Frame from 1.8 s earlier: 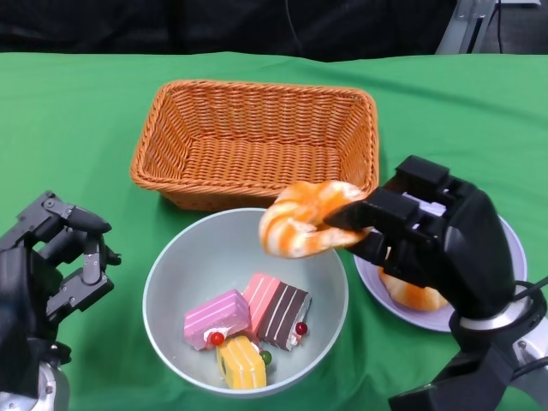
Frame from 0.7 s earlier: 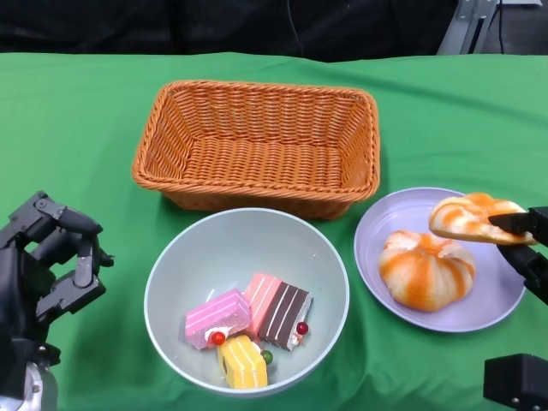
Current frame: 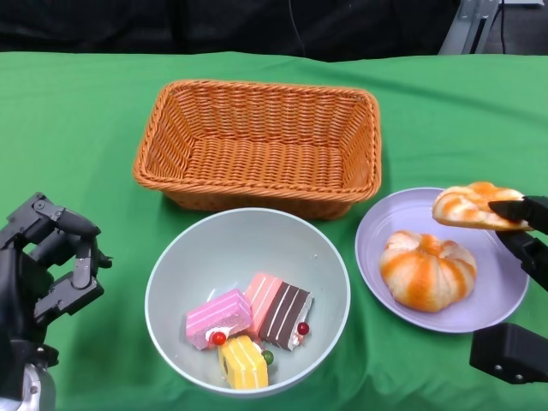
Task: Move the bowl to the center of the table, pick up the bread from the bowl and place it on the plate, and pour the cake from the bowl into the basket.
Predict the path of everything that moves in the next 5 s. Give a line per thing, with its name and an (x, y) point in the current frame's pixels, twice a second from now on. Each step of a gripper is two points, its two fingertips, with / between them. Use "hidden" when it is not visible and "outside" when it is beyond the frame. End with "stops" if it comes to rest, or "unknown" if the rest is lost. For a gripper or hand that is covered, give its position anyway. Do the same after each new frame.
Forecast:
ring-shaped striped bread: (481, 206) (472, 209) (462, 211) (453, 213) (449, 191) (431, 188) (413, 185) stops
left gripper: (84, 242)/(99, 231) (88, 244)/(104, 233) (92, 246)/(108, 235) (97, 247)/(112, 237) (97, 247)/(112, 238) (96, 248)/(111, 238) (95, 248)/(110, 239) (95, 248)/(110, 239) (95, 248)/(110, 239) (111, 253)/(125, 242) (135, 254)/(150, 235)
right gripper: (496, 229)/(488, 205) (484, 235)/(477, 206) (473, 241)/(467, 208) (462, 247)/(456, 210) (414, 249)/(432, 169) (405, 253)/(423, 170) (396, 256)/(414, 171) (421, 246)/(432, 178) (447, 245)/(442, 207) (444, 277)/(443, 246) (429, 289)/(431, 251)

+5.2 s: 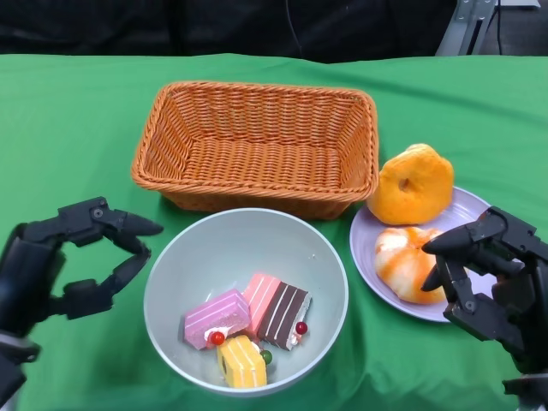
pale blue bowl: (247, 301) (247, 301) (247, 301) (247, 301) (246, 302) (245, 302) (244, 303) (244, 299) (256, 275) (265, 267) (255, 265)
purple cake slice: (218, 319) (218, 319) (218, 319) (218, 319) (217, 320) (217, 320) (216, 321) (218, 319) (228, 298) (242, 288) (231, 287)
yellow cake slice: (243, 363) (243, 363) (243, 363) (243, 363) (243, 363) (243, 364) (244, 365) (251, 359) (269, 332) (267, 326) (254, 327)
pink cake slice: (259, 304) (259, 304) (259, 304) (259, 304) (258, 304) (257, 303) (256, 303) (252, 300) (264, 276) (280, 274) (275, 273)
chocolate cake slice: (285, 316) (285, 316) (285, 316) (285, 316) (285, 316) (284, 315) (284, 314) (281, 307) (294, 280) (308, 282) (304, 281)
left gripper: (146, 253)/(163, 229) (125, 353)/(180, 270) (153, 378)/(210, 332) (149, 377)/(194, 357) (142, 380)/(191, 363) (145, 395)/(210, 370) (150, 398)/(213, 369) (179, 395)/(231, 366) (212, 366)/(246, 350) (213, 347)/(232, 333) (194, 346)/(208, 331)
right gripper: (422, 289)/(422, 248) (426, 280)/(428, 236) (428, 281)/(432, 235) (420, 282)/(425, 236) (416, 285)/(420, 240) (410, 288)/(414, 243) (411, 288)/(415, 244) (409, 289)/(413, 245) (406, 291)/(410, 248) (402, 295)/(406, 252) (403, 299)/(406, 254)

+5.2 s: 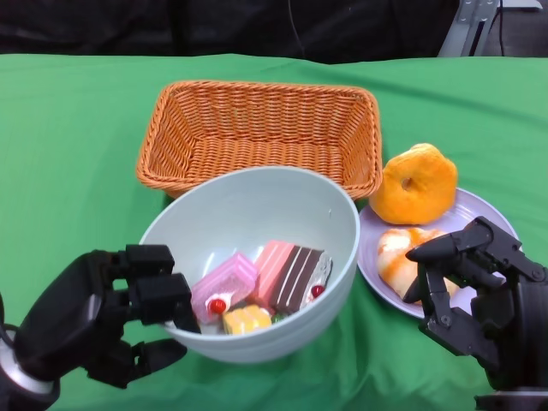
pale blue bowl: (250, 264) (292, 197) (303, 150) (306, 112) (316, 95) (334, 80) (336, 72) (329, 77) (317, 81) (304, 82) (305, 74)
purple cake slice: (223, 287) (270, 225) (279, 175) (277, 139) hidden hidden hidden hidden hidden hidden (194, 140)
pink cake slice: (271, 272) (313, 208) hidden hidden hidden hidden hidden hidden hidden (251, 171) (246, 170)
chocolate cake slice: (301, 280) (345, 203) hidden hidden hidden hidden hidden hidden hidden hidden (271, 168)
left gripper: (186, 348)/(199, 331) (238, 288)/(238, 254) (256, 237)/(252, 192) (265, 192)/(262, 139) (283, 167)/(278, 106) (305, 150)/(294, 85) (321, 132)/(302, 70) (329, 117)/(302, 61) (319, 98)/(289, 59) (309, 80)/(275, 58) (306, 73)/(272, 54)
right gripper: (404, 300)/(407, 255) (398, 313)/(395, 268) (390, 321)/(387, 276) (384, 326)/(380, 281) (380, 328)/(374, 284) (376, 329)/(370, 286) (374, 333)/(368, 291) (372, 336)/(367, 295) (371, 338)/(366, 296) (370, 341)/(365, 299) (369, 343)/(363, 301)

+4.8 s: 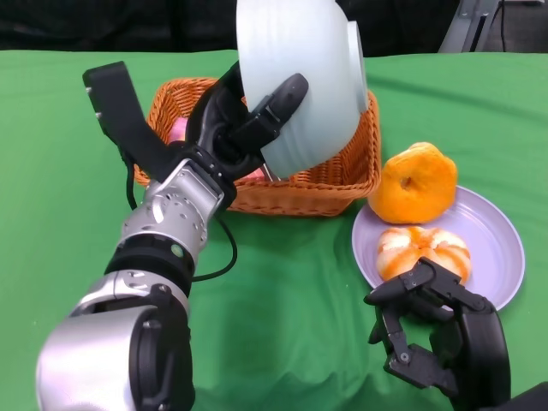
pale blue bowl: (301, 80) (310, 65) (330, 36) (281, 60) (263, 94) (231, 176) (226, 215) (220, 254) (216, 284) (216, 278) (216, 276)
purple cake slice: (190, 138) (199, 144) (200, 145) (200, 145) hidden hidden hidden hidden (200, 145) stops
left gripper: (305, 77)/(270, 60) (307, 66)/(276, 45) (330, 103)/(308, 21) (291, 161)/(296, 111) (230, 196)/(249, 177) (189, 271)/(206, 262) (179, 306)/(196, 300) (169, 342)/(186, 338) (162, 375)/(184, 366) (165, 400)/(220, 348) (194, 382)/(250, 289)

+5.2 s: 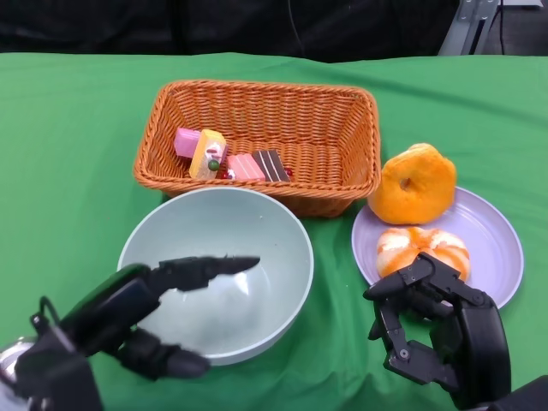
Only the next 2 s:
left gripper: (209, 366)/(259, 259) (219, 252)/(235, 218) (231, 255)/(240, 246) (243, 267)/(248, 280) (251, 274)/(253, 302)
right gripper: (369, 338)/(363, 295) (371, 338)/(365, 295) (365, 331)/(358, 288) (359, 322)/(351, 280) (355, 317)/(346, 274)

